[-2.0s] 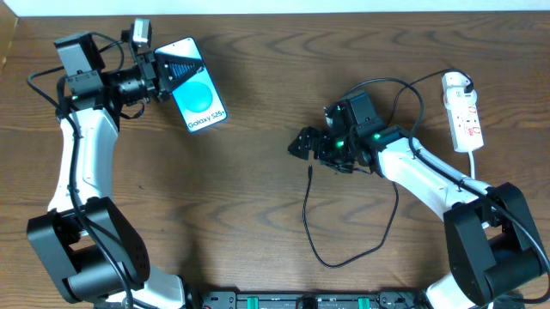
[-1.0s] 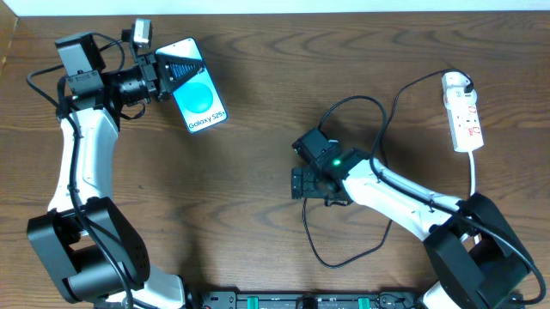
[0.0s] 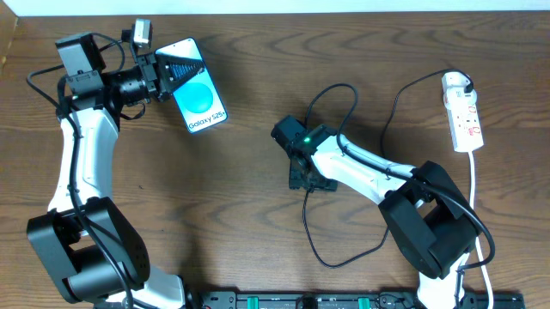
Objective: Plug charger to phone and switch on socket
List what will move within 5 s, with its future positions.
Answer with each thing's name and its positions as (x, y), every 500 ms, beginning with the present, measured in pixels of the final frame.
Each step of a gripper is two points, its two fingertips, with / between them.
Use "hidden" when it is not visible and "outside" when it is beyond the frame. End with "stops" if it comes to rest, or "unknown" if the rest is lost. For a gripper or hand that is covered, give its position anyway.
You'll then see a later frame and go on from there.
Galaxy smartphone with blue screen: (191, 85) (191, 85) (191, 85) (191, 85) (184, 66) (179, 49) (178, 45) (189, 48) (194, 49) (193, 49) (187, 51)
black charging cable: (388, 179) (388, 179) (388, 179) (377, 183) (363, 180) (346, 168) (336, 161) (333, 159) stops
robot's left gripper: (201, 65)/(201, 65) (201, 65)/(201, 65) (201, 65)/(201, 65) (201, 65)/(201, 65) (195, 46)/(195, 46) (186, 21)/(185, 21) (185, 20)/(184, 19) (205, 27)/(205, 26) (205, 27)/(205, 27) (204, 24)/(204, 24) (187, 19)/(187, 19)
robot's right gripper: (300, 182)/(324, 184) (302, 180)/(317, 181) (309, 177)/(309, 177) (260, 190)/(260, 190) (231, 167)/(231, 167) (219, 132)/(219, 132) (222, 124)/(222, 124) (221, 120)/(221, 120) (223, 117)/(223, 117) stops

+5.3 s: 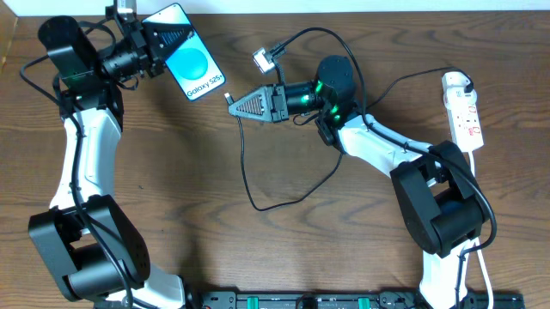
Galaxy smartphone with blue screen: (184, 52) (189, 53) (194, 55) (199, 57) (201, 58) (201, 58) (201, 56) (201, 57) (202, 59) (200, 55) (198, 50)
robot's left gripper: (191, 31)/(191, 30) (202, 31)/(202, 31) (203, 37)/(204, 37) (210, 38)/(210, 37) (210, 38)/(210, 37) (210, 37)/(210, 37) (208, 36)/(209, 35) (212, 38)/(212, 37) (213, 40)/(213, 39) (210, 35)/(210, 35) (207, 31)/(207, 30)

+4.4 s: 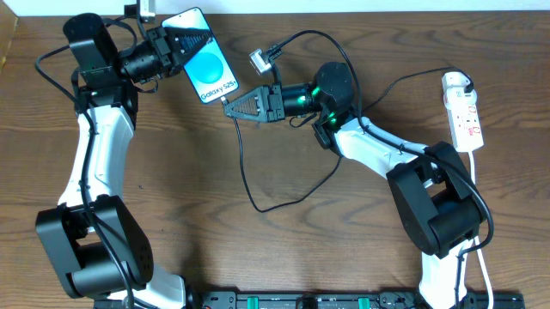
Galaxy smartphone with blue screen: (200, 56) (198, 51) (198, 49) (206, 50) (198, 56) (197, 62) (166, 59) (159, 62) stops
black charging cable: (334, 157) (334, 155) (334, 155) (332, 155) (334, 156) (338, 158) (354, 166) (389, 168) stops
robot's left gripper: (210, 36)/(210, 35) (207, 32)/(207, 31) (206, 30)/(206, 29) (218, 31)/(219, 30) (205, 37)/(205, 37) (207, 42)/(207, 42) (172, 39)/(172, 39) (166, 41)/(166, 41) stops
robot's right gripper: (227, 110)/(227, 110) (226, 104)/(226, 104) (226, 101)/(226, 101) (225, 100)/(225, 100) (229, 99)/(229, 99) (232, 107)/(232, 107) (258, 140)/(258, 140) (346, 145)/(346, 145) (338, 146)/(376, 155) (316, 156)/(356, 164) (320, 163)/(354, 171)

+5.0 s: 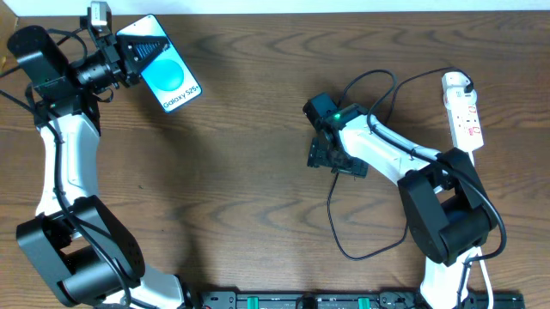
Galaxy smartphone with blue screen: (160, 64) (160, 64) (160, 64) (159, 61) (182, 61) (190, 63) (194, 64) (198, 62) stops
black charging cable: (392, 172) (391, 172) (372, 169) (355, 165) (346, 163) (345, 162) stops
robot's left gripper: (167, 42)/(166, 42) (167, 43)/(167, 42) (167, 43)/(167, 43) (165, 40)/(165, 39) (192, 41)/(192, 40) (200, 43)/(200, 42) (204, 44)/(203, 43) (210, 42)/(210, 41) (209, 40)/(209, 39) stops
robot's right gripper: (320, 163)/(354, 171) (331, 168)/(335, 169) (269, 151)/(269, 151) (232, 134)/(232, 134) (226, 132)/(226, 132) (225, 132)/(225, 132) (223, 126)/(223, 126) (223, 126)/(223, 126) (223, 126)/(223, 126) (230, 118)/(230, 118) (229, 119)/(229, 119)

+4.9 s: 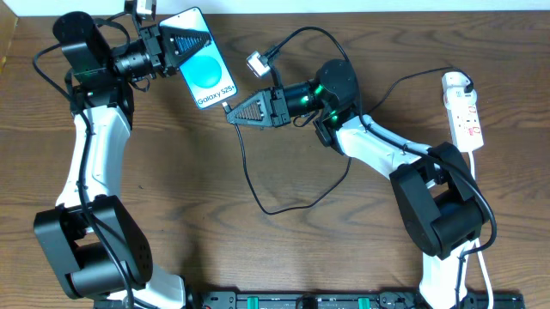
robot's left gripper: (208, 38)/(208, 37) (207, 36)/(207, 35) (209, 36)/(209, 35) (213, 37)/(213, 36) (213, 37)/(213, 36) (213, 37)/(213, 37) (213, 37)/(213, 37) (213, 37)/(213, 37) (214, 37)/(214, 36) (220, 38)/(220, 38) (208, 40)/(208, 40)
robot's right gripper: (229, 119)/(229, 119) (229, 119)/(229, 119) (229, 119)/(229, 119) (229, 119)/(229, 119) (228, 118)/(228, 118) (228, 118)/(228, 118) (228, 118)/(228, 118) (229, 117)/(229, 117) (228, 115)/(228, 115) (227, 103)/(227, 102) (244, 86)/(244, 87)

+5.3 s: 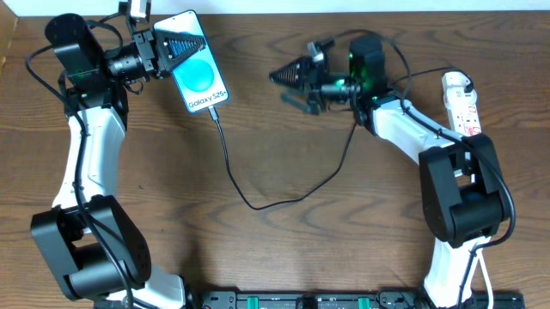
Galaxy smartphone with blue screen: (191, 62) (192, 63) (223, 97) (263, 120) (290, 140) (301, 151) (307, 158) stops
black charging cable: (339, 154) (337, 155) (342, 160) (360, 172) (374, 179) (382, 183) (387, 185) stops
robot's left gripper: (202, 41)/(202, 41) (203, 43)/(203, 42) (232, 80)/(232, 79) (278, 111)/(278, 110) (301, 131)/(302, 130) (315, 146)/(316, 146) (314, 149)/(315, 148) (311, 149)/(319, 145) (311, 149)/(319, 145) (307, 151)/(325, 142) (302, 154)/(322, 144)
robot's right gripper: (272, 81)/(283, 101) (308, 128)/(340, 144) (349, 130)/(390, 144) stops

